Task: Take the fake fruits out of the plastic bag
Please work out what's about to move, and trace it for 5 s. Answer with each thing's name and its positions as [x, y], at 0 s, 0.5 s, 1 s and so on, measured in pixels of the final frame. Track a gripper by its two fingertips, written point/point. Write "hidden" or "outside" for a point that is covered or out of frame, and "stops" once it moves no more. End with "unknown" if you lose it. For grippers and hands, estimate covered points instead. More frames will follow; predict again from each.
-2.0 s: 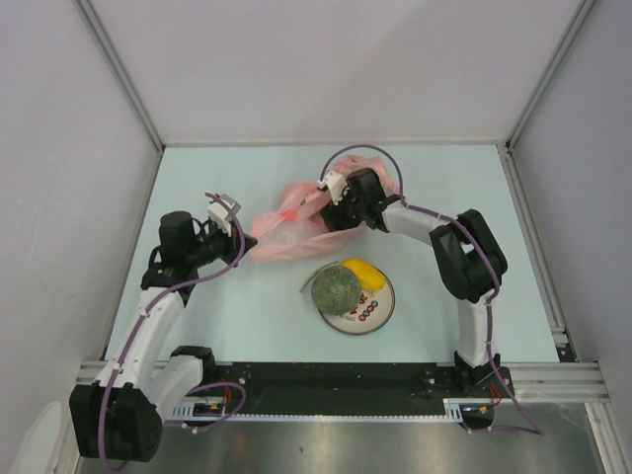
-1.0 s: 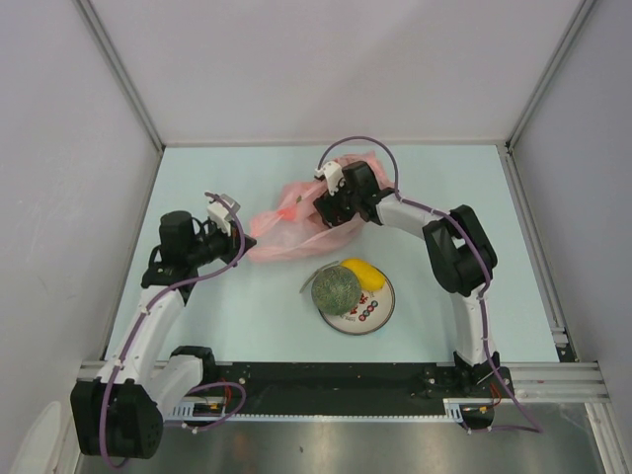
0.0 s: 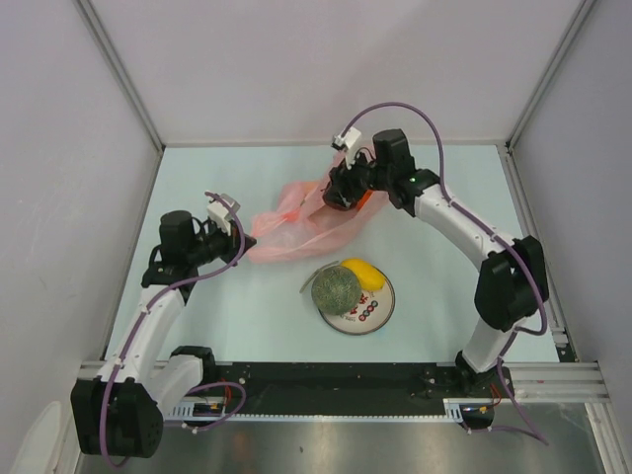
pink plastic bag: [315, 211] [321, 208] [322, 207] [322, 207] [323, 208] [324, 208] [322, 209] [319, 209] [321, 205] [344, 156] [357, 190]
dark red apple: [335, 199] [358, 245] [376, 288] [380, 301] stops
red-orange peach with green leaf: hidden [341, 195] [341, 195] [341, 195] [341, 195] [341, 195] [341, 195] [341, 195] [342, 195] hidden [358, 188]
small orange: [362, 198] [365, 198] [365, 199] [365, 199] [365, 199] [365, 199] hidden hidden hidden hidden [383, 189]
yellow lemon: [312, 191] [312, 191] [312, 191] [312, 191] [312, 191] [312, 191] [312, 191] [312, 191] [316, 191] hidden [334, 188]
robot's left gripper: [255, 240]/[255, 240] [256, 239]/[256, 239] [257, 240]/[257, 240] [257, 241]/[257, 241] [256, 242]/[256, 242] [257, 242]/[257, 242] [257, 243]/[257, 243] [257, 243]/[257, 243] [267, 228]/[267, 228] [327, 84]/[327, 84] [309, 211]/[309, 211]
robot's right gripper: [325, 196]/[337, 179] [348, 252]/[351, 228] [369, 300]/[365, 276] [376, 310]/[369, 287] [376, 311]/[367, 288] [378, 315]/[368, 293] [383, 310]/[372, 276] [336, 219]/[352, 187] [356, 201]/[369, 188] [405, 129]/[423, 120] [411, 177]/[430, 167]

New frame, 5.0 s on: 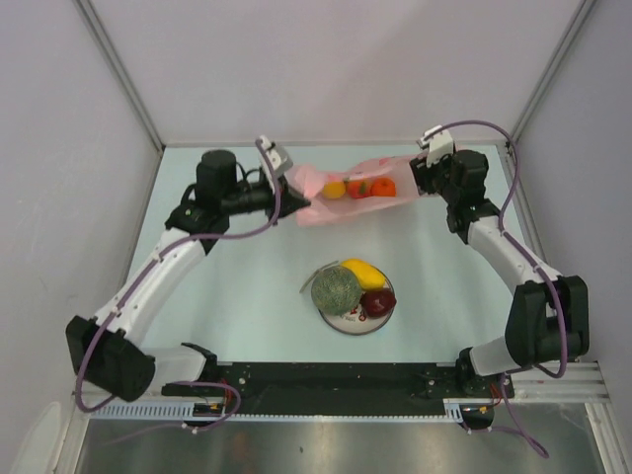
pink plastic bag: [357, 190] [357, 205] [354, 200] [348, 196] [348, 195] [349, 191] [358, 190] [359, 192] [359, 197] stops
red-orange peach with green leaf: [358, 188] hidden [362, 190] [361, 186] [363, 185] [367, 194] [355, 269] [361, 313] [362, 325] stops
robot's left gripper: [311, 201]/[311, 201] [303, 230]/[303, 230] [304, 226]/[304, 226] [304, 224]/[304, 224] [304, 221]/[304, 221] [306, 214]/[306, 214] [304, 220]/[304, 220] [303, 220]/[303, 220] [299, 231]/[299, 231] [293, 237]/[293, 237] [293, 240]/[293, 240]
robot's right gripper: [414, 171]/[433, 161] [364, 206]/[380, 191] [351, 186]/[374, 168] [344, 184]/[367, 169] [351, 190]/[371, 179] [351, 195]/[367, 177] [353, 299]/[352, 268] [361, 333]/[354, 301] [363, 343]/[353, 313] [365, 346]/[352, 317] [368, 345]/[353, 318]

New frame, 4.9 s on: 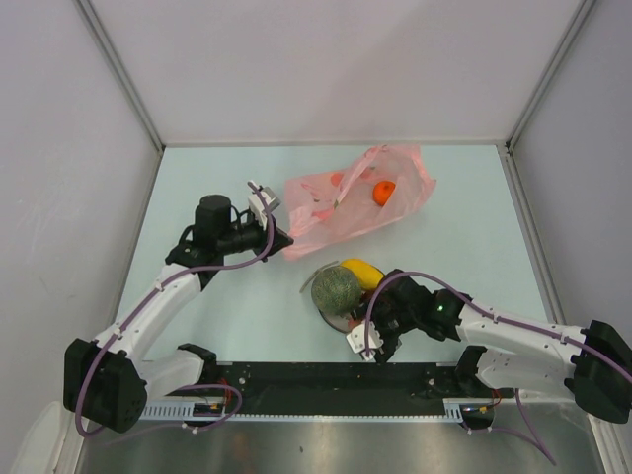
small orange: [384, 193] [384, 193] [384, 193] [384, 193] [384, 193] [384, 193] hidden hidden [377, 199] [373, 198] [363, 193]
robot's left gripper: [293, 240]/[293, 240] [293, 241]/[293, 241] [294, 240]/[294, 240] [294, 240]/[294, 240] [294, 239]/[294, 239] [293, 242]/[293, 242] [288, 221]/[288, 221] [288, 223]/[288, 223] stops
robot's right gripper: [368, 345]/[353, 318] [368, 344]/[354, 317] [369, 342]/[357, 314] [370, 343]/[358, 309] [374, 338]/[364, 301] [370, 267]/[383, 230] [353, 212]/[366, 196] [364, 195]/[385, 176] [370, 205]/[390, 186] [364, 203]/[379, 188] [354, 198]/[369, 185]

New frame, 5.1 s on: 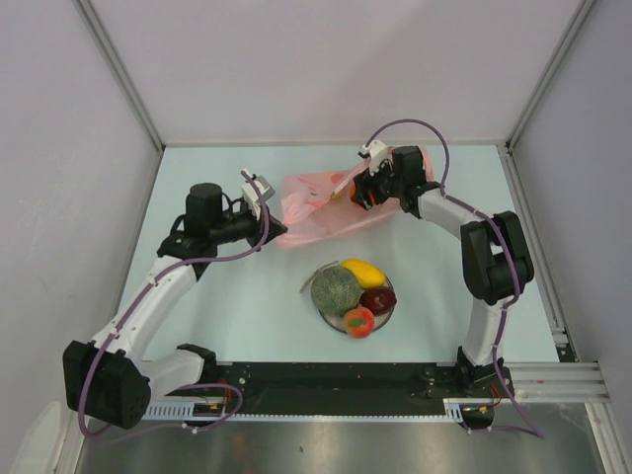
pink plastic bag: [352, 199] [351, 199] [352, 199] [353, 199] [353, 199] [353, 199] [353, 200] [353, 201] [352, 203] [347, 211] [341, 213]
small orange: [361, 193] [371, 195] [374, 257] [371, 277] [368, 278] [367, 277] [369, 284] [365, 292] [366, 288] [380, 260] [366, 239]
robot's left gripper: [287, 228]/[287, 228] [287, 227]/[287, 227] [288, 227]/[288, 227] [288, 227]/[288, 227] [288, 227]/[288, 227] [288, 227]/[288, 227] [290, 229]/[290, 229] [290, 232]/[290, 232] [288, 232]/[288, 232] [281, 261]/[281, 261] [280, 238]/[280, 238]
robot's right gripper: [353, 198]/[369, 185] [363, 202]/[378, 185] [366, 271]/[373, 248] [367, 289]/[371, 265] [364, 290]/[367, 265] [363, 286]/[368, 262] [368, 294]/[369, 267] [366, 304]/[363, 277] [365, 300]/[364, 274] [382, 268]/[393, 245] [358, 246]/[370, 224]

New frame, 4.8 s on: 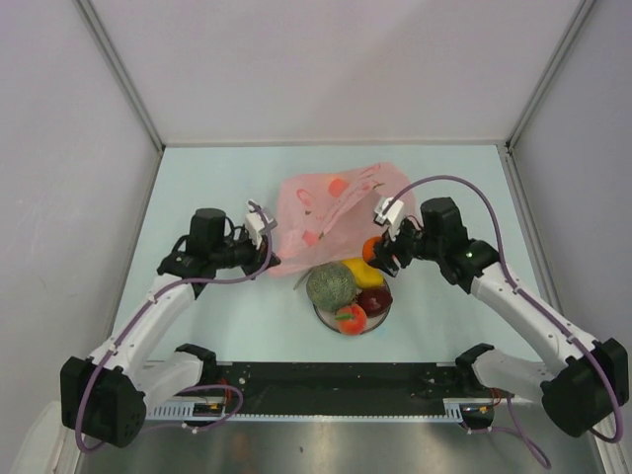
pink plastic bag: [341, 216] [341, 205] [344, 206] [333, 203] [330, 196] [322, 194] [310, 193] [309, 194] [315, 192] [318, 191] [320, 191]
small orange: [374, 251] [348, 213] [361, 216] [343, 210] [338, 207] [328, 209] [311, 211] stops
yellow lemon: [338, 186] [332, 190] [334, 187] [325, 187] [319, 185] hidden hidden hidden [325, 211] [358, 260] [368, 282]
robot's left gripper: [280, 260]/[280, 260] [280, 223]/[280, 223] [281, 230]/[281, 230] [284, 233]/[284, 233] [287, 221]/[287, 221] [290, 205]/[290, 205] [291, 216]/[291, 216] [287, 217]/[287, 217] [282, 205]/[282, 205] [278, 208]/[278, 208] [279, 210]/[279, 210]
robot's right gripper: [369, 260]/[381, 238] [340, 218]/[356, 201] [353, 221]/[369, 207] [326, 184]/[350, 170] [319, 186]/[343, 178] [301, 181]/[324, 176] [271, 184]/[292, 183] [288, 187]/[302, 185] [310, 203]/[321, 191] [361, 270]/[365, 251] [364, 285]/[367, 268]

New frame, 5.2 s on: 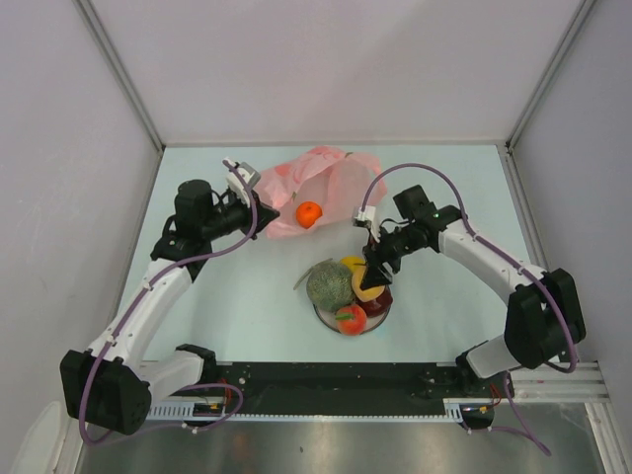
pink plastic bag: [320, 192] [320, 192] [321, 193] [319, 193] [316, 193] [307, 196] [304, 199] [304, 199] [310, 197] [316, 194] [319, 193]
small orange: [309, 213] [309, 213] [309, 213] [309, 213] [309, 213] [309, 213] [307, 213] [307, 213] [323, 243] [339, 273] [349, 296]
robot's left gripper: [279, 212]/[279, 212] [280, 213]/[280, 213] [281, 215]/[281, 215] [281, 215]/[281, 215] [280, 219]/[280, 219] [277, 228]/[277, 228] [276, 239]/[276, 239] [275, 240]/[275, 240] [272, 210]/[272, 210] [275, 211]/[275, 211] [275, 217]/[275, 217]
robot's right gripper: [361, 285]/[364, 268] [359, 286]/[365, 262] [358, 279]/[365, 257] [357, 270]/[367, 249] [347, 216]/[360, 200] [311, 206]/[323, 195] [301, 210]/[324, 193] [303, 215]/[316, 203] [314, 204]/[324, 189] [342, 261]/[345, 239] [360, 311]/[353, 286]

